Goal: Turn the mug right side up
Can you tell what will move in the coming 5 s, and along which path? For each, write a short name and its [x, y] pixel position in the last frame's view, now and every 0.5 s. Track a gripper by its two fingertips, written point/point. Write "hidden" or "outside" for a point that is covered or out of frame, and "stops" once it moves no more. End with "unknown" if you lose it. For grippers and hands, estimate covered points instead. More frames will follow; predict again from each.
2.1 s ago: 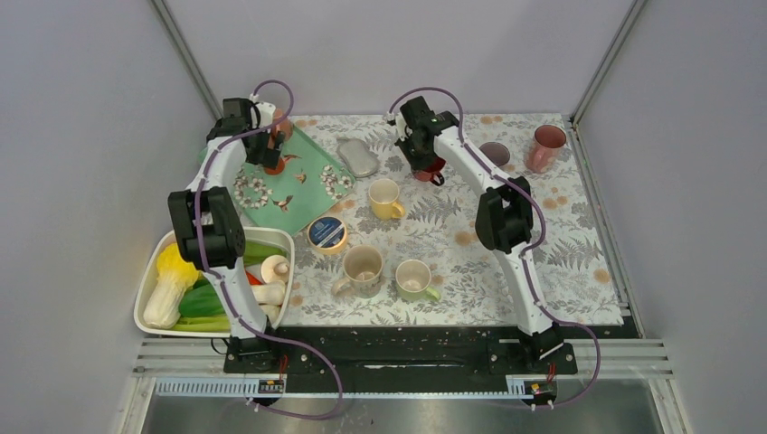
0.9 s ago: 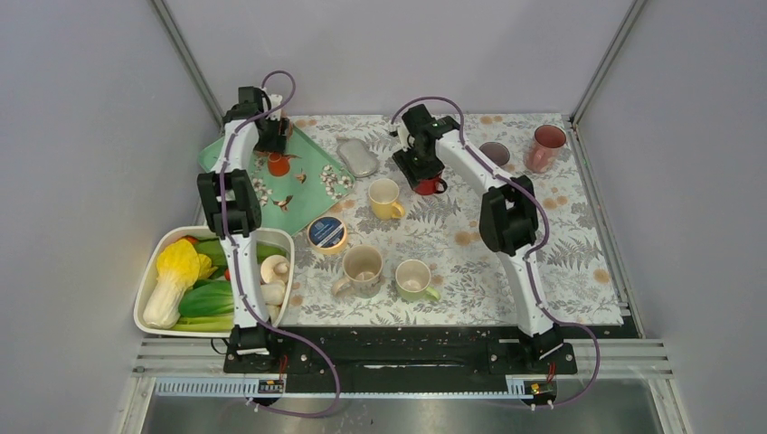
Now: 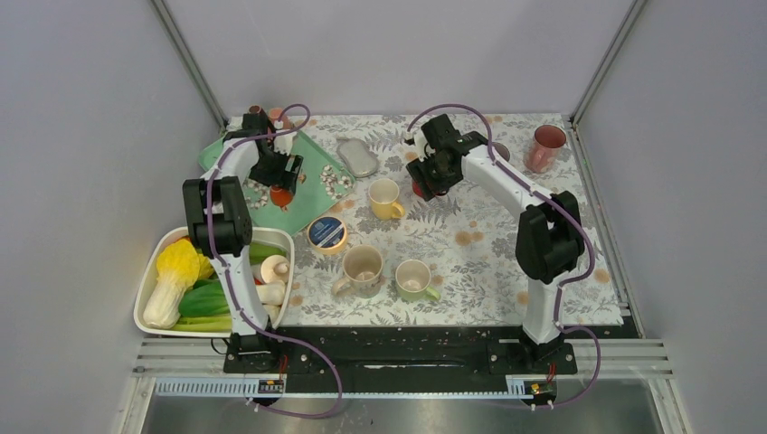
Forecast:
small orange mug: [282, 194] [281, 194] [291, 188] [327, 164] [354, 150] [361, 151] [424, 181] [552, 235] [574, 243] stops
robot's left gripper: [271, 186]/[294, 193] [273, 188]/[286, 192] [284, 181]/[299, 186] [319, 151]/[331, 157] [347, 142]/[357, 154] [355, 144]/[364, 158] [304, 148]/[328, 169] [284, 179]/[311, 196] [273, 177]/[301, 195] [249, 132]/[281, 145] [249, 141]/[273, 137]
robot's right gripper: [425, 199]/[442, 188] [425, 199]/[443, 188] [421, 191]/[440, 179] [380, 189]/[396, 180] [360, 155]/[363, 157] [360, 148]/[360, 148] [414, 171]/[414, 171] [551, 230]/[551, 230] [565, 236]/[569, 239] [553, 218]/[575, 230] [545, 211]/[568, 221]

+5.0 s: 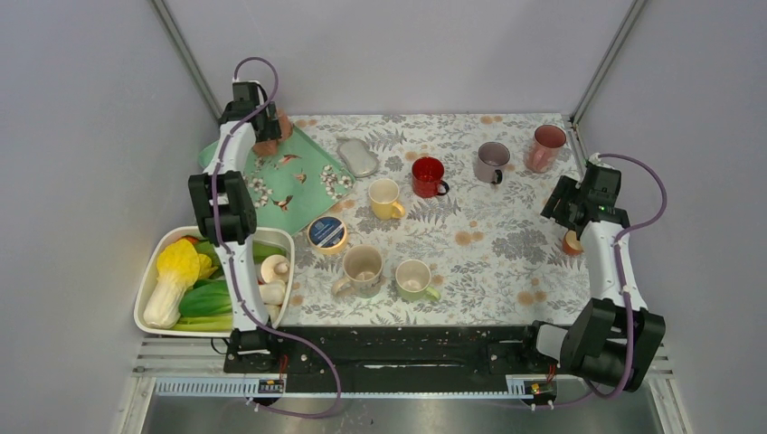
large salmon mug: [266, 144] [264, 144] [263, 150] [282, 151] [328, 136] [357, 148] [386, 160] [470, 226] [492, 256] stops
robot's left gripper: [249, 141]/[274, 137] [258, 144]/[265, 141] [259, 157]/[263, 156] [266, 157]/[270, 156] [319, 148]/[322, 147] [348, 163]/[351, 163] [348, 180]/[365, 180] [279, 153]/[311, 167] [250, 138]/[280, 149] [255, 117]/[284, 128] [265, 134]/[282, 141]
robot's right gripper: [545, 211]/[568, 221] [545, 209]/[568, 219] [540, 206]/[562, 216] [483, 203]/[504, 205] [378, 189]/[391, 186] [363, 163]/[372, 162] [377, 163]/[378, 163] [471, 217]/[474, 216] [476, 261]/[479, 260] [464, 261]/[486, 257] [467, 260]/[491, 256]

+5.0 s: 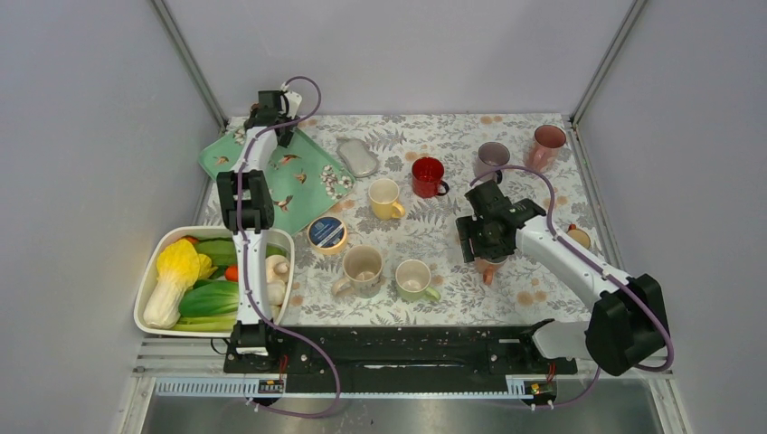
small salmon mug: hidden hidden [289, 135] [307, 118] [352, 129] [382, 142] [470, 161] [520, 197] [529, 217] stops
robot's left gripper: [266, 133]/[281, 140] [274, 132]/[277, 133] [280, 152]/[284, 152] [296, 124]/[300, 124] [344, 147]/[347, 148] [365, 165]/[368, 165] [315, 158]/[343, 178] [267, 155]/[299, 171] [231, 147]/[261, 157] [231, 139]/[258, 154] [275, 160]/[296, 173]
robot's right gripper: [467, 260]/[492, 256] [470, 257]/[496, 253] [472, 253]/[498, 249] [414, 205]/[433, 201] [377, 150]/[387, 151] [368, 146]/[368, 146] [457, 155]/[461, 155] [525, 208]/[528, 209] [514, 215]/[521, 217] [506, 211]/[531, 216] [504, 207]/[536, 213]

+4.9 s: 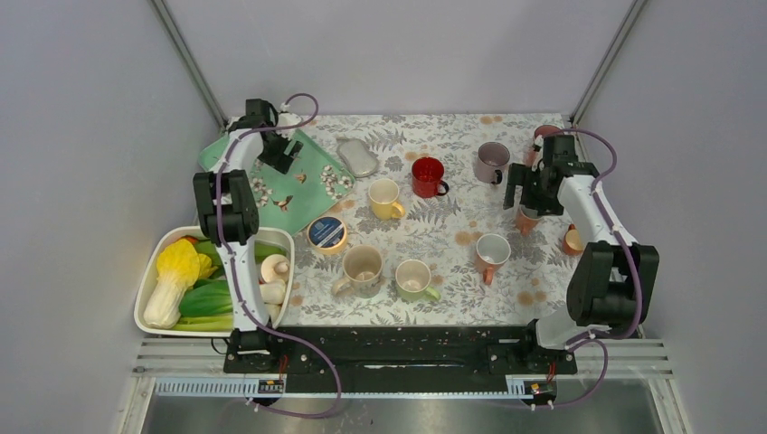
brown striped mug: hidden [258, 120] [259, 120] [261, 119] [267, 118] [274, 116] [277, 116] hidden [277, 116] stops
tape roll with blue label: [327, 234] [327, 234] [327, 234] [327, 234] [327, 234] [327, 234] [326, 254] stops
robot's left gripper: [266, 157]/[288, 170] [325, 168]/[342, 172] [341, 190]/[354, 196] [344, 198]/[346, 199] [343, 206]/[343, 206] [339, 213]/[339, 213] [329, 217]/[336, 226] [319, 168]/[339, 168] [325, 169]/[340, 167] [335, 174]/[335, 174] [341, 198]/[345, 199]
robot's right gripper: [505, 207]/[537, 213] [499, 211]/[532, 216] [498, 213]/[531, 217] [497, 213]/[529, 217] [493, 213]/[525, 216] [490, 214]/[523, 216] stops

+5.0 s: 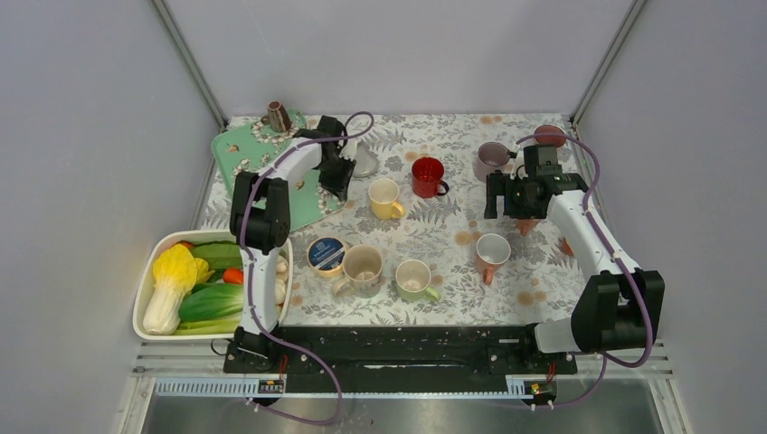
brown striped mug: [277, 116] hidden hidden hidden hidden hidden [303, 163] [303, 163] [303, 168] [305, 173] [305, 177]
robot's left gripper: [340, 196]/[345, 197] [266, 120]/[290, 141] [267, 98]/[283, 124] [276, 109]/[288, 135] [281, 113]/[291, 138] [293, 133]/[300, 159] [298, 145]/[312, 171] [296, 131]/[315, 152] [298, 157]/[314, 177] [296, 165]/[315, 185] [301, 165]/[314, 179]
robot's right gripper: [485, 216]/[517, 216] [483, 217]/[516, 217] [483, 227]/[515, 225] [483, 230]/[515, 228] [483, 231]/[515, 228] [483, 231]/[515, 227] [482, 231]/[514, 228] [481, 232]/[513, 228] stops

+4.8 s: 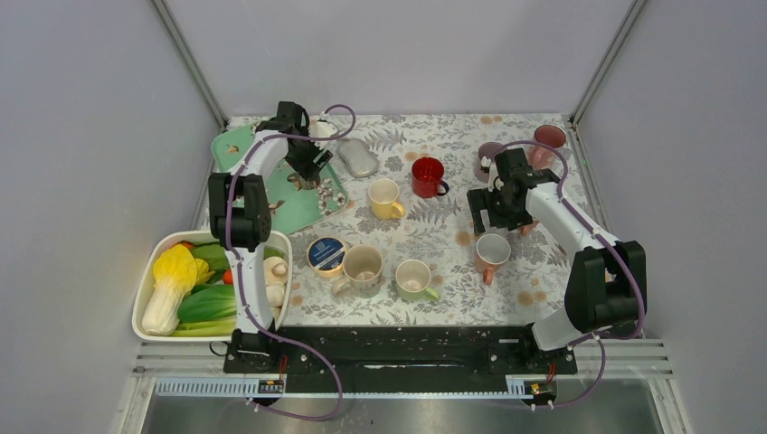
brown striped mug: [306, 176] [304, 179] [311, 155] [347, 148] [367, 151] [394, 151] [415, 150] [561, 249] [547, 265] [542, 268] [540, 267]
robot's left gripper: [300, 164]/[315, 178] [301, 168]/[315, 180] [302, 145]/[320, 152] [337, 139]/[351, 145] [357, 144]/[368, 152] [369, 150]/[377, 161] [315, 154]/[339, 168] [302, 192]/[329, 205] stops
robot's right gripper: [476, 234]/[508, 228] [477, 228]/[509, 222] [441, 189]/[471, 186] [372, 158]/[382, 165] [374, 139]/[372, 148] [376, 143]/[376, 144] [452, 150]/[455, 150] [557, 236]/[561, 238] [537, 256]/[540, 257] [530, 259]/[536, 262] [517, 234]/[549, 248]

